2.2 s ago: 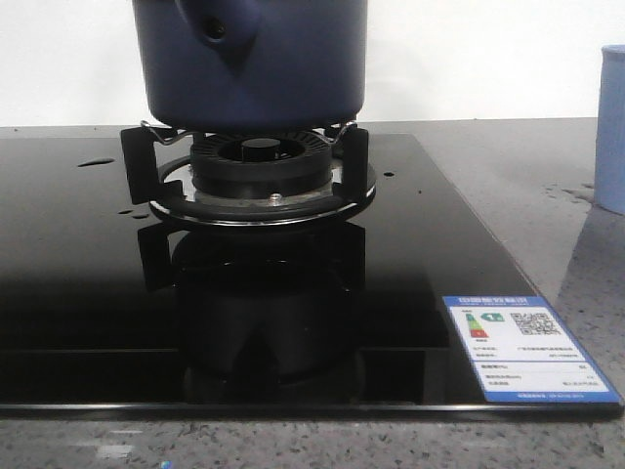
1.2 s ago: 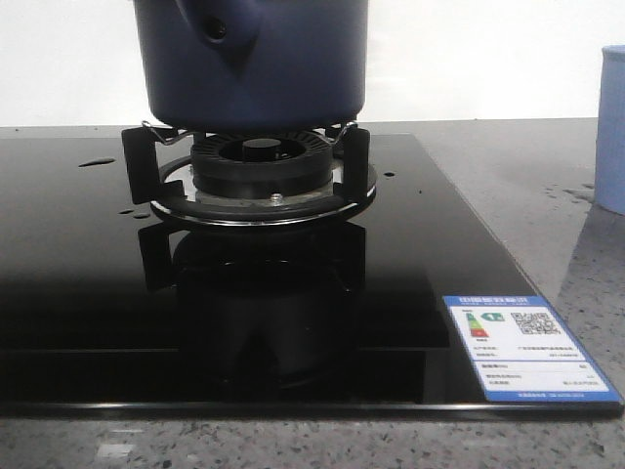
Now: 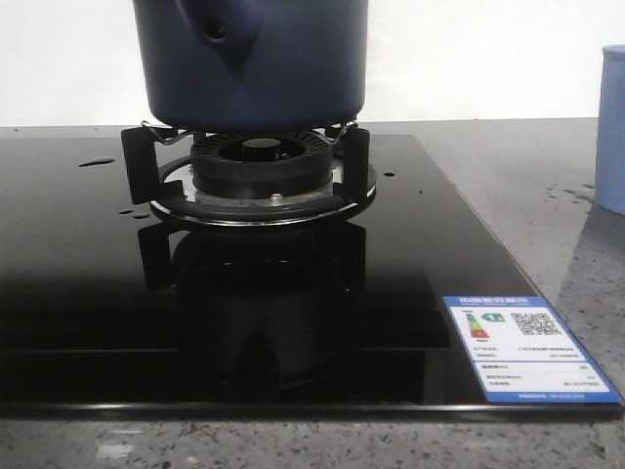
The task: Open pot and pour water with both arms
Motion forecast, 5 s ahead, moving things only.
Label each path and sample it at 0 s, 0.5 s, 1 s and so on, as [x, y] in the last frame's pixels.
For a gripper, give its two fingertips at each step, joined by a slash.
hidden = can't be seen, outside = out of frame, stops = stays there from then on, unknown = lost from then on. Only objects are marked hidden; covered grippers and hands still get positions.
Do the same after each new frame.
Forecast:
light blue ribbed cup: [610, 132] [614, 130] [608, 92] hidden hidden hidden hidden hidden hidden hidden hidden
right gripper: outside [620, 121]/[623, 113] [616, 83]/[622, 78] outside outside outside outside outside outside outside outside

